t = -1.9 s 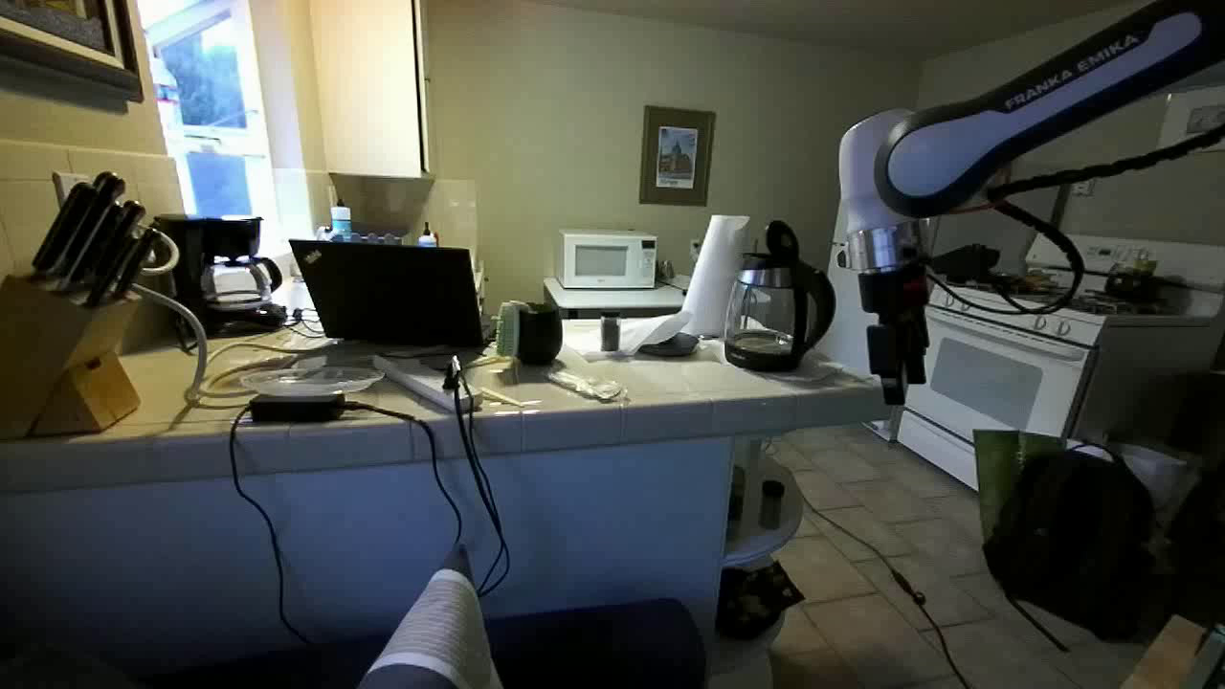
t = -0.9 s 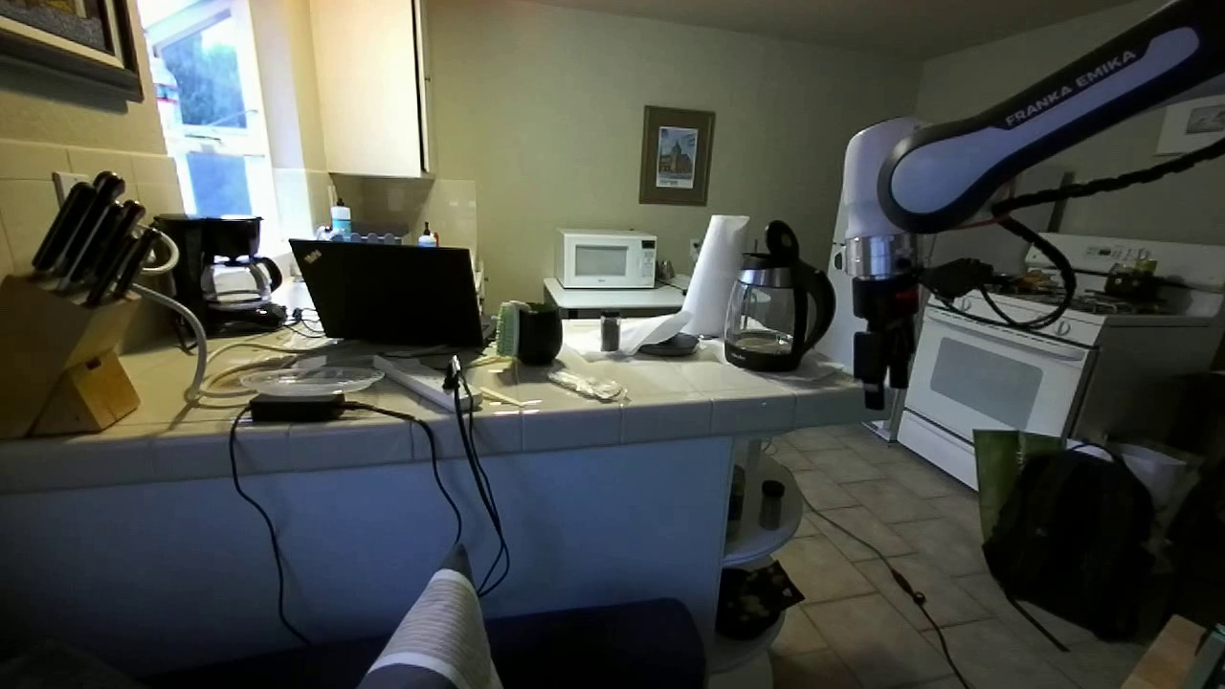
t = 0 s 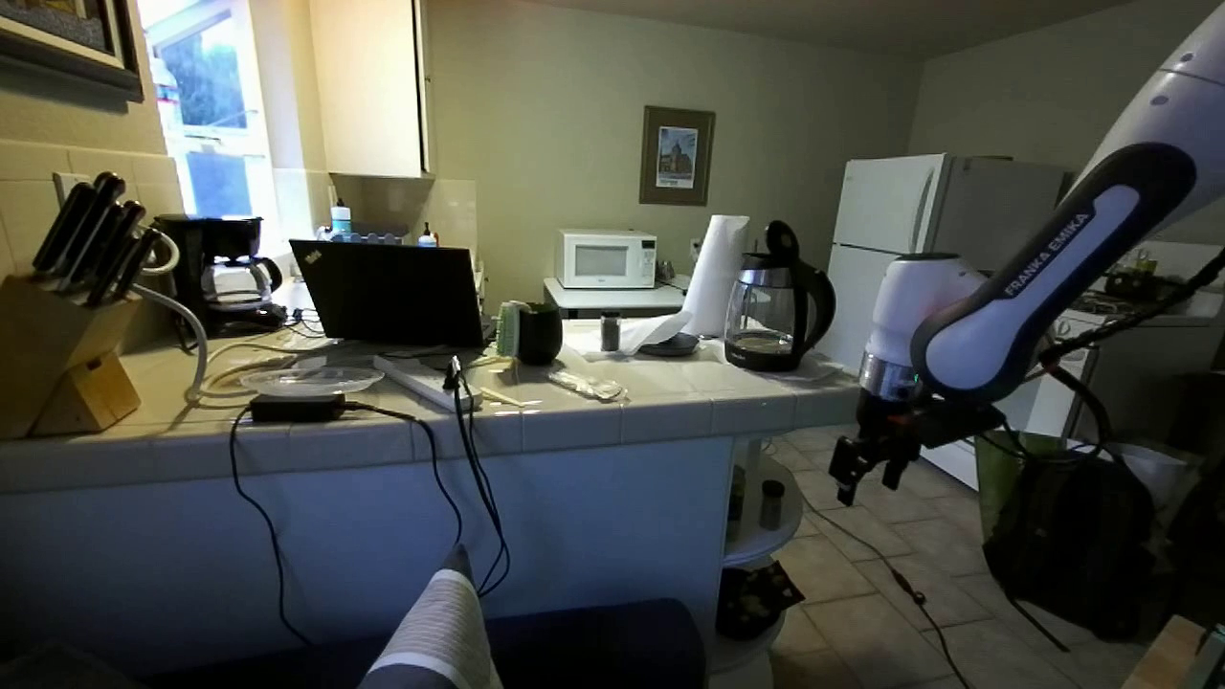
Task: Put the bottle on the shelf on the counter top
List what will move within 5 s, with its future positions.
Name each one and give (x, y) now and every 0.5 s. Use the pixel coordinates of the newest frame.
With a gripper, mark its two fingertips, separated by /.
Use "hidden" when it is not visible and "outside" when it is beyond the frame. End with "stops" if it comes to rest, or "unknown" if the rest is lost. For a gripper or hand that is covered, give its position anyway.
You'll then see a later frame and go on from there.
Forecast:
gripper: (886, 487)/(846, 502) (890, 526)/(847, 538) (908, 534)/(865, 548) (909, 554)/(868, 570) (895, 545)/(855, 560) (861, 540)/(825, 553) (835, 544)/(801, 557) (810, 535)/(778, 551) (803, 523)/(771, 539) (798, 509)/(767, 524) (790, 500)/(759, 515)

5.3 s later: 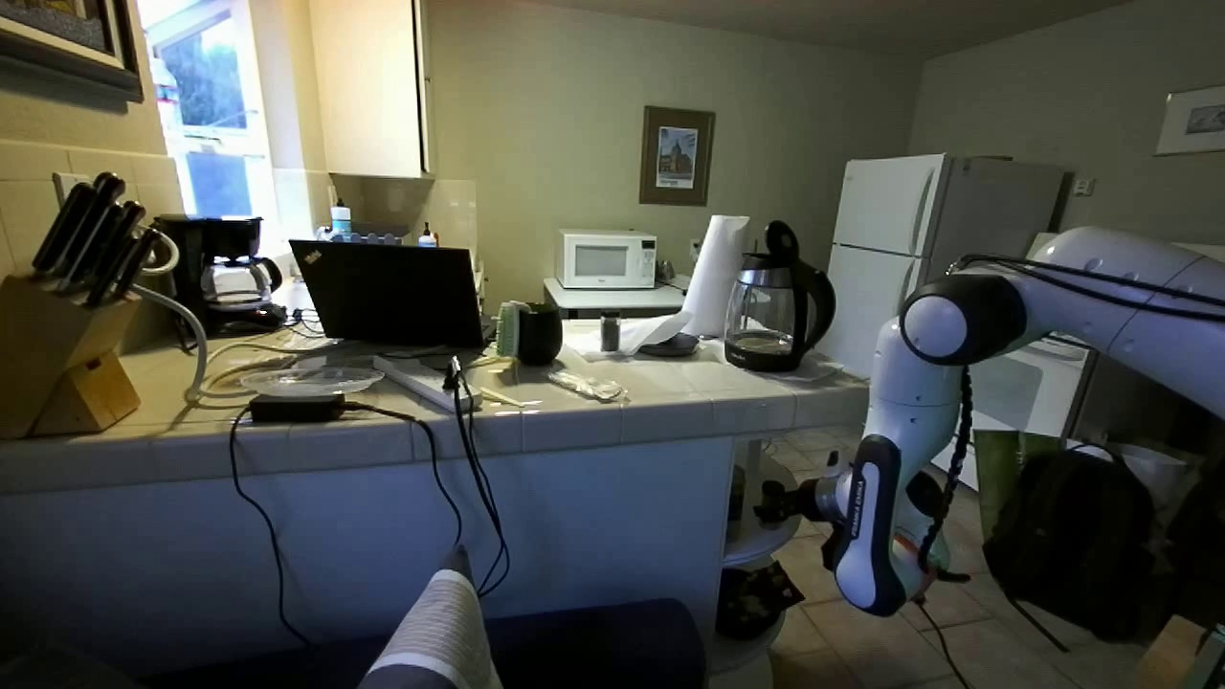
small spice bottle with black cap: (771, 503) (771, 503) (780, 508) (794, 515) (815, 523) (818, 523) (794, 502) (783, 478) (771, 454) (760, 421) (754, 414)
gripper: (783, 499)/(755, 513) (776, 503)/(760, 511) (779, 505)/(763, 513) (792, 514)/(775, 521) (826, 529)/(808, 536) (824, 524)/(807, 531) (776, 510)/(764, 519) (759, 496)/(754, 506) (766, 455)/(766, 466) (753, 423)/(755, 434) (753, 421)/(754, 433)

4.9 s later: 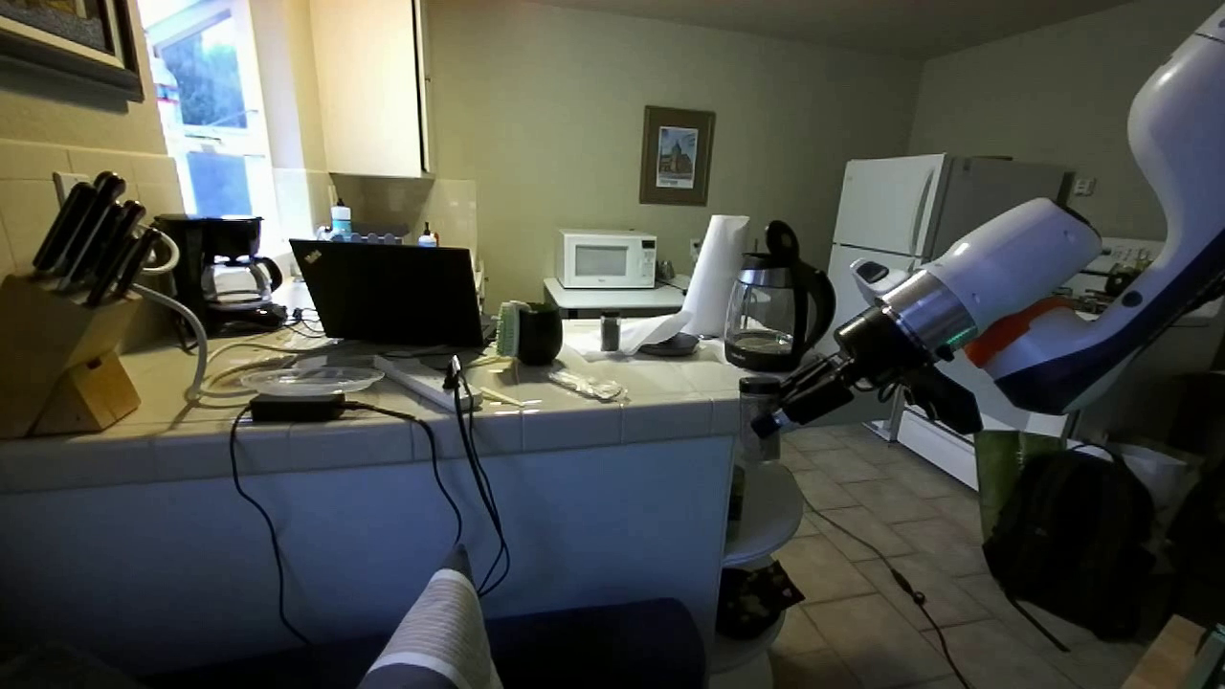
small spice bottle with black cap: (760, 419) (715, 380) (642, 347) (583, 366) (570, 368) (557, 370) stops
gripper: (753, 422)/(755, 433) (714, 381)/(709, 392) (646, 345)/(636, 353) (586, 366)/(576, 376) (560, 369)/(549, 380) (552, 368)/(541, 380) (556, 360)/(535, 382) (574, 348)/(549, 368) (590, 370)/(561, 386) (664, 372)/(630, 386) (742, 348)/(702, 359)

